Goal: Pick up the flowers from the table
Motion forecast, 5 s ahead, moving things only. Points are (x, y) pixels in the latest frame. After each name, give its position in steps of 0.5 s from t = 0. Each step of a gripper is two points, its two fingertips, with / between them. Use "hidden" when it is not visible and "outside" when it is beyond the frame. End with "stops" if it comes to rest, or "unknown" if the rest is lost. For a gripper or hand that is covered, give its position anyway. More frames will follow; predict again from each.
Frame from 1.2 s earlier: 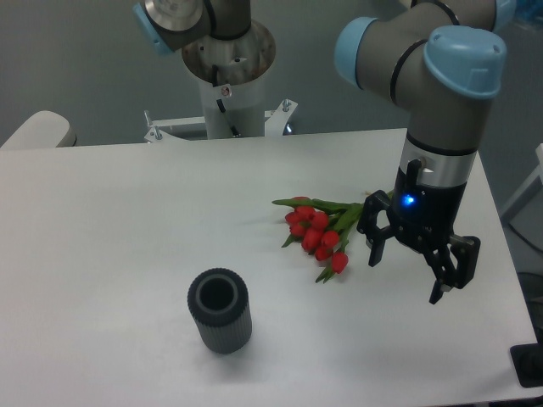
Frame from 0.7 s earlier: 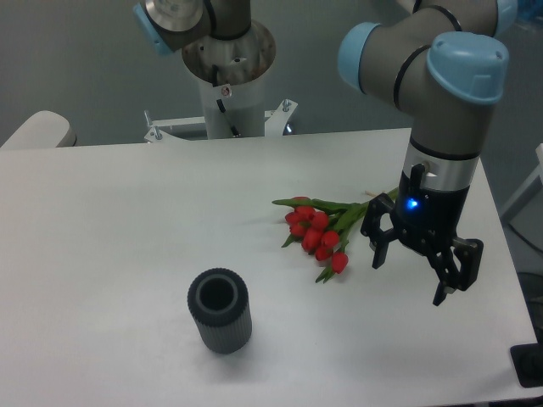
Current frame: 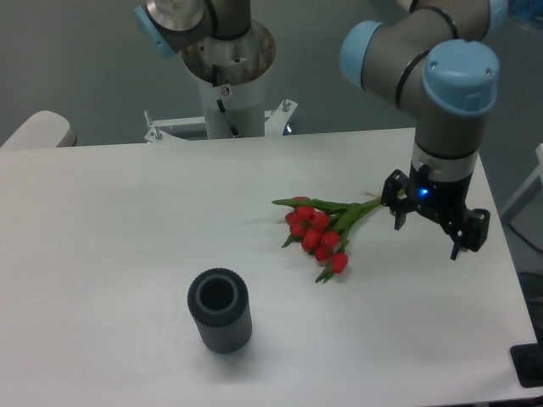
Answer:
bouquet of red tulips: (334, 223) (334, 223) (334, 223) (334, 223) (334, 223) (334, 223) (334, 223) (336, 228) (343, 238) (351, 252) (348, 265)
gripper: (453, 251)/(403, 225) (423, 234)/(379, 208) (394, 221)/(361, 191) (381, 222)/(349, 195) (371, 222)/(340, 195) (368, 225)/(337, 198) (365, 225)/(336, 199) (354, 222)/(345, 214) (362, 228)/(353, 221) (381, 246)/(371, 237) (370, 262)/(357, 253)

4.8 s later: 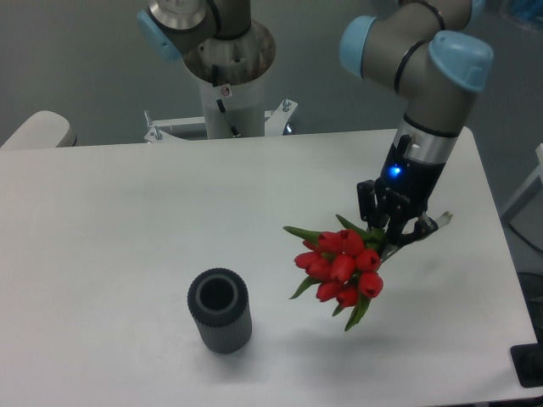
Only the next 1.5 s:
bouquet of red tulips: (350, 263) (344, 270) (338, 278) (341, 281)
gripper: (384, 257)/(372, 248) (364, 267)/(350, 259) (346, 276)/(333, 268) (346, 285)/(333, 276)

